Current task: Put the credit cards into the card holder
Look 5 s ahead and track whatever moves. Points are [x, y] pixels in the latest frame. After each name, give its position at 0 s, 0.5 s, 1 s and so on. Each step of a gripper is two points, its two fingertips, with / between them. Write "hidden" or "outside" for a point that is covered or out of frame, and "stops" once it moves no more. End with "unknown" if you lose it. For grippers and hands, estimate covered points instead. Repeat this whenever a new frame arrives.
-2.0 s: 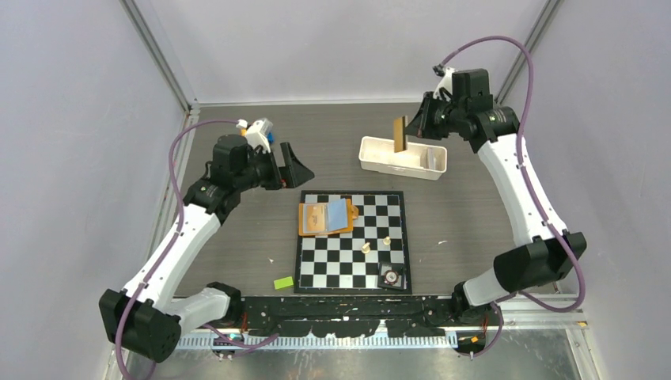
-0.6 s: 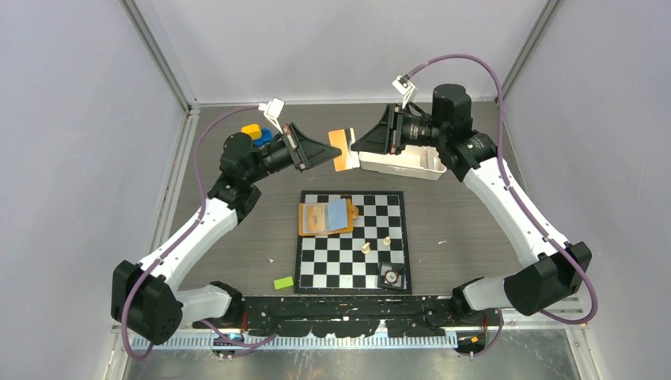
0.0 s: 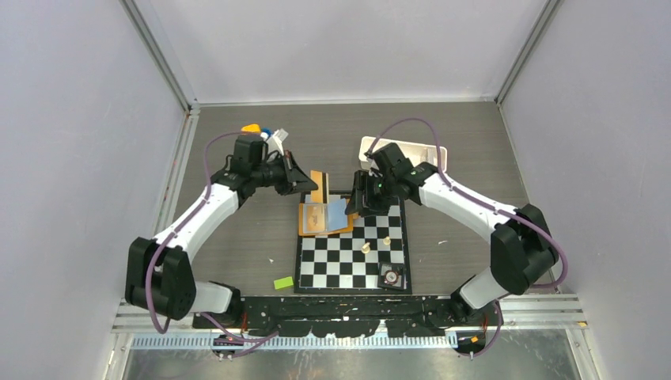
gold card with black stripe: [320, 187] [318, 208] [318, 213] [315, 218] [317, 219] [318, 219] [319, 218] [321, 218] [324, 216] stops
robot's left gripper: [317, 186]/[317, 186] [316, 211]/[316, 210] [316, 211]/[317, 210] [318, 219]/[318, 219] [320, 220]/[320, 220] [322, 219]/[322, 219] [323, 218]/[323, 218] [324, 215]/[324, 214] [326, 212]/[326, 212] stops
robot's right gripper: [347, 211]/[361, 213] [339, 216]/[350, 219] [339, 222]/[347, 224] [346, 224]/[347, 224] [346, 224]/[347, 224] [347, 225]/[347, 225] [347, 225]/[347, 225] [347, 225]/[347, 225] [347, 225]/[347, 225] [345, 223]/[350, 224] [350, 213]/[365, 214]

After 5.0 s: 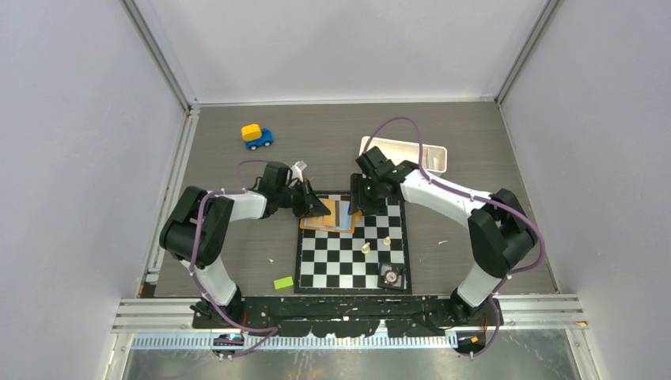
gold card with black stripe: [328, 214] [328, 214] [331, 215] [332, 215] [333, 214] [336, 214] [341, 213] stops
robot's left gripper: [329, 213]/[329, 212] [328, 214]/[329, 213] [330, 214]/[331, 214] [332, 215]/[334, 215] [318, 216]/[328, 213] [323, 217]/[333, 214] [333, 217]/[342, 215] [338, 217]/[348, 215] [341, 216]/[347, 215] [329, 212]/[344, 209] [304, 213]/[324, 211]

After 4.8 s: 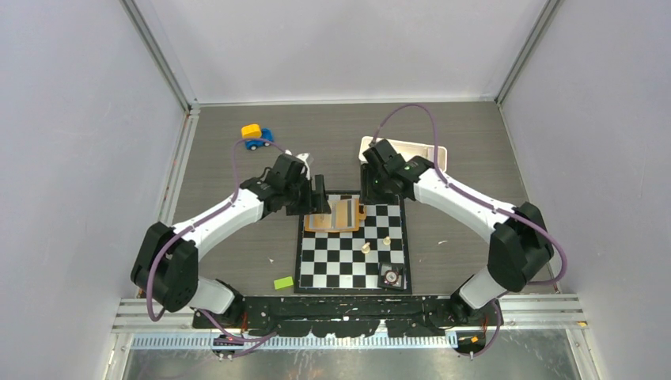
gold card with black stripe: [346, 214] [345, 214] [344, 214] [342, 213] [340, 212] [339, 210] [337, 209] [335, 209] [330, 211] hidden hidden
robot's left gripper: [310, 211]/[329, 210] [302, 215]/[321, 214] [303, 219]/[318, 219] [304, 220]/[316, 220] [305, 222]/[315, 221] [308, 222]/[318, 222] [309, 222]/[318, 222] [305, 221]/[318, 221] [290, 218]/[306, 217] [282, 219]/[299, 217] [275, 194]/[299, 193]
robot's right gripper: [361, 201]/[374, 202] [350, 210]/[356, 210] [352, 216]/[356, 216] [350, 216]/[353, 216] [347, 215]/[350, 215] [339, 213]/[342, 213] [334, 214]/[340, 215] [328, 212]/[337, 213] [324, 209]/[336, 211] [325, 209]/[338, 210] [348, 197]/[367, 197]

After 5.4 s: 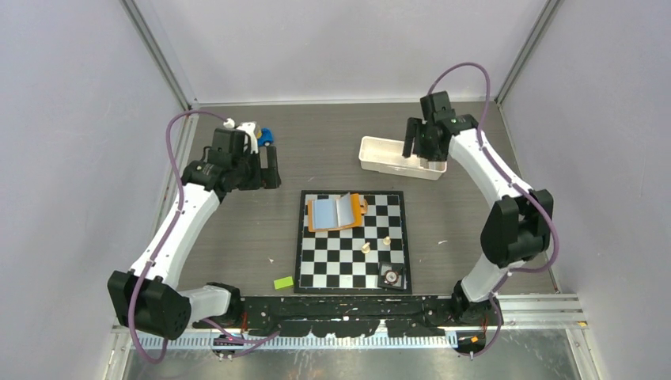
gold credit card: hidden hidden hidden hidden hidden [430, 162] [431, 158] [432, 142] [355, 179] [343, 205] [342, 209]
robot's left gripper: [250, 182]/[280, 181] [246, 187]/[276, 186] [245, 187]/[275, 186] [245, 188]/[275, 186] [244, 188]/[275, 186] [244, 188]/[275, 186] [245, 188]/[275, 186] [265, 194]/[289, 189] [291, 206]/[314, 202] [292, 213]/[315, 209] [296, 216]/[316, 213]
robot's right gripper: [406, 156]/[428, 159] [421, 155]/[439, 156] [419, 163]/[434, 163] [419, 162]/[432, 163] [422, 159]/[431, 160] [425, 158]/[428, 159] [433, 158]/[433, 158] [434, 133]/[434, 133] [358, 178]/[358, 178] [345, 205]/[345, 205] [346, 209]/[346, 209]

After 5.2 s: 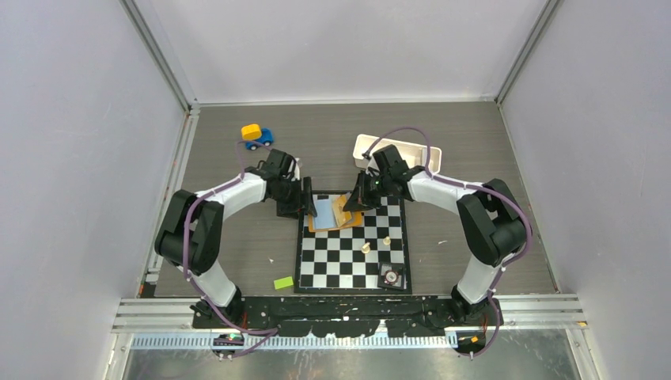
gold credit card: [342, 210] [339, 210] [336, 209] [336, 213] [336, 214] [333, 215] stops
robot's left gripper: [299, 216]/[316, 214] [301, 216]/[314, 214] [302, 216]/[313, 214] [303, 216]/[313, 214] [304, 216]/[312, 215] [306, 217]/[312, 216] [307, 217]/[312, 216] [303, 211]/[313, 209] [279, 190]/[304, 186] [259, 187]/[288, 186] [258, 188]/[286, 186]
robot's right gripper: [345, 210]/[345, 210] [343, 211]/[343, 211] [339, 210]/[339, 210] [337, 213]/[340, 215] [336, 214]/[344, 215] [332, 216]/[340, 216] [324, 216]/[335, 217] [331, 205]/[350, 205] [398, 158]/[422, 161] [418, 154]/[436, 155] [415, 159]/[430, 160]

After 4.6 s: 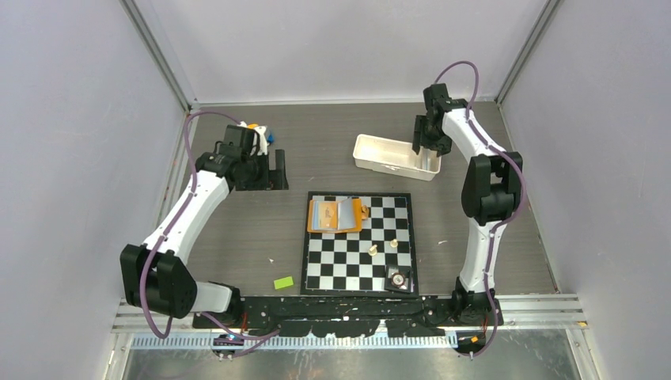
robot's left gripper: [259, 187]/[287, 186] [258, 188]/[286, 186] [257, 188]/[286, 186] [257, 188]/[286, 186] [258, 188]/[286, 186] [281, 201]/[304, 196] [292, 211]/[314, 205] [296, 214]/[317, 208] [304, 215]/[317, 211] [312, 216]/[322, 213] [314, 216]/[320, 215]
robot's right gripper: [418, 153]/[437, 155] [414, 159]/[429, 161] [414, 159]/[426, 160] [417, 153]/[425, 154] [419, 155]/[427, 156] [373, 167]/[390, 168] [339, 206]/[352, 206] [350, 218]/[356, 218] [351, 219]/[356, 219] [351, 219]/[356, 219] [339, 219]/[344, 220]

